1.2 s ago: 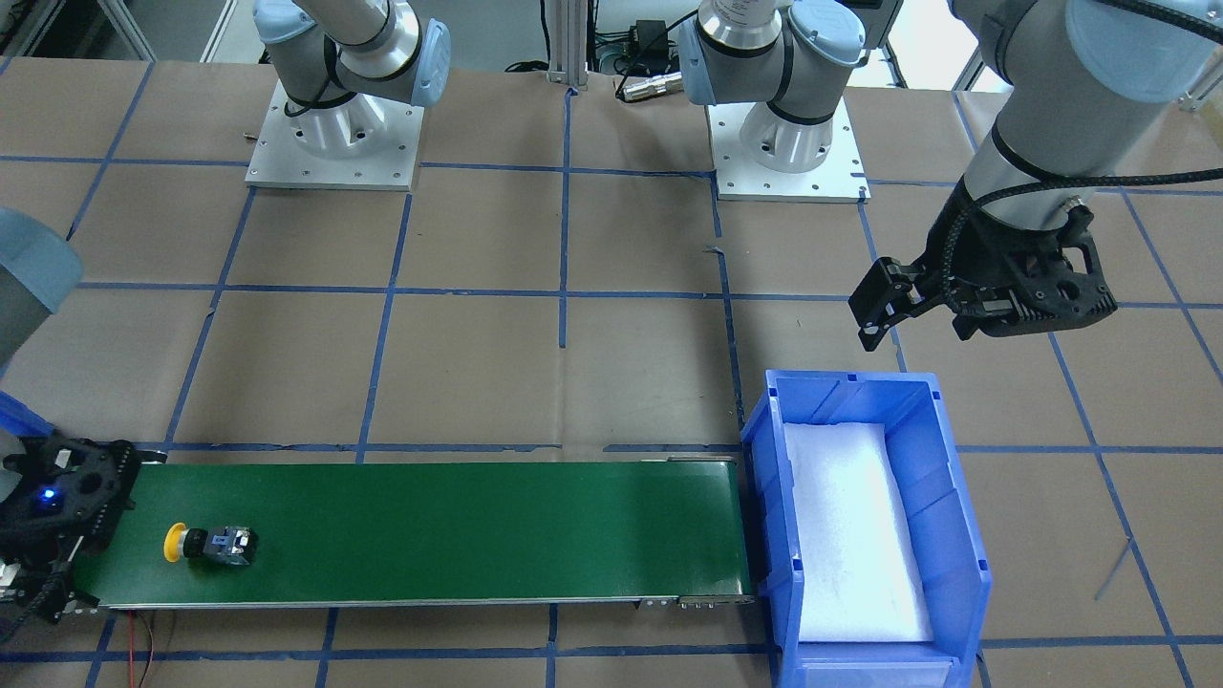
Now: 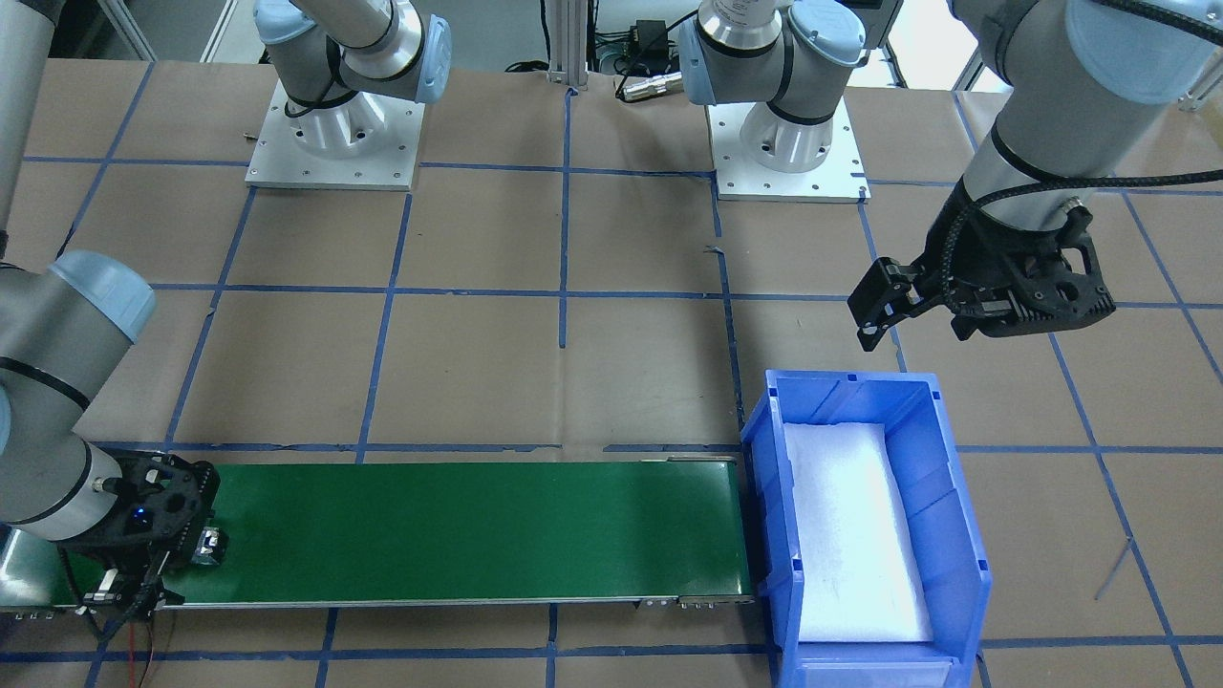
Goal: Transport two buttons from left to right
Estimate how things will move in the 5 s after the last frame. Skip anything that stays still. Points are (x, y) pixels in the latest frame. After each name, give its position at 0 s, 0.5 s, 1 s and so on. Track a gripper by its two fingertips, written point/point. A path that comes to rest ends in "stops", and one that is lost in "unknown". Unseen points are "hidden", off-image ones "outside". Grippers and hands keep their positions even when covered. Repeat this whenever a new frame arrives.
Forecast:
yellow-capped push button: (183, 545) (171, 549) (137, 538) hidden hidden hidden hidden hidden hidden hidden hidden
robot's left gripper: (952, 334)/(867, 344) (953, 334)/(867, 345) (954, 334)/(868, 345) (950, 333)/(864, 343) (938, 318)/(854, 328) (930, 306)/(847, 316) (932, 307)/(848, 317) (932, 311)/(849, 321) (937, 310)/(854, 320) stops
robot's right gripper: (209, 515)/(179, 595) (189, 535)/(174, 574) (159, 536)/(148, 566) (33, 458)/(23, 489) outside outside outside outside outside outside outside

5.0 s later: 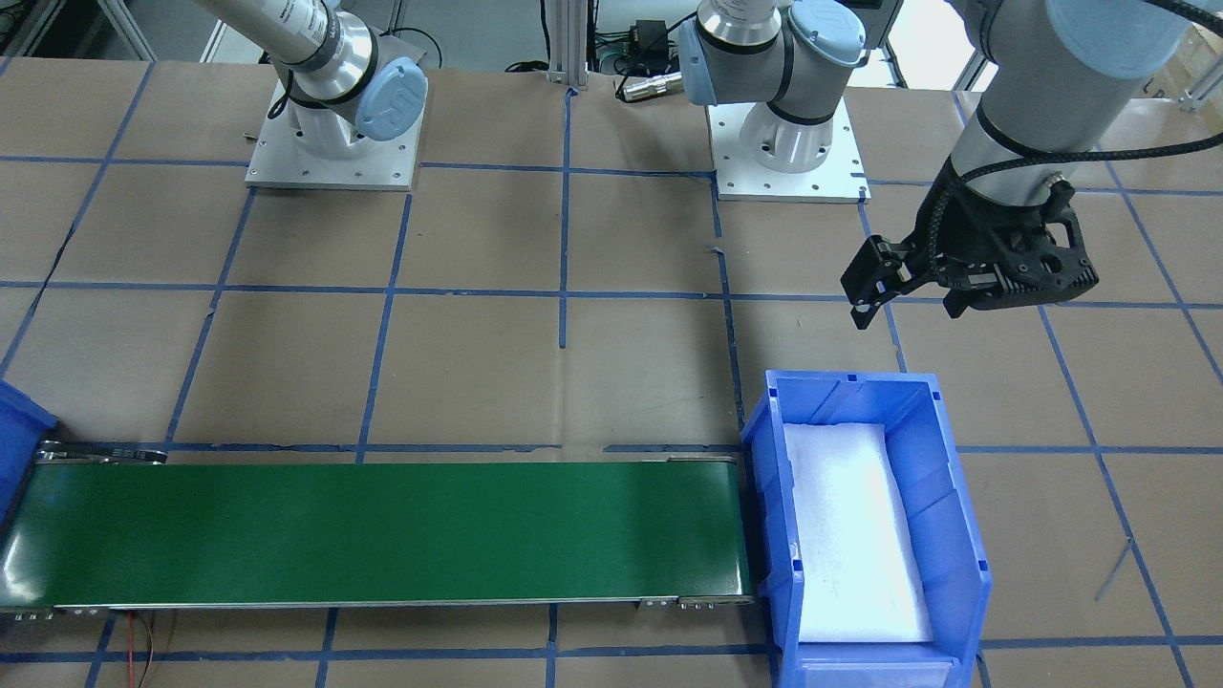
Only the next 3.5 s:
robot's left gripper: (944, 311)/(860, 322) (944, 311)/(860, 322) (944, 311)/(860, 322) (946, 309)/(862, 320) (957, 285)/(871, 299) (954, 272)/(869, 287) (960, 274)/(875, 289) (948, 273)/(864, 289)
robot's right gripper: outside outside outside (136, 221)/(49, 287) (289, 253)/(182, 281) (345, 280)/(240, 285) stops

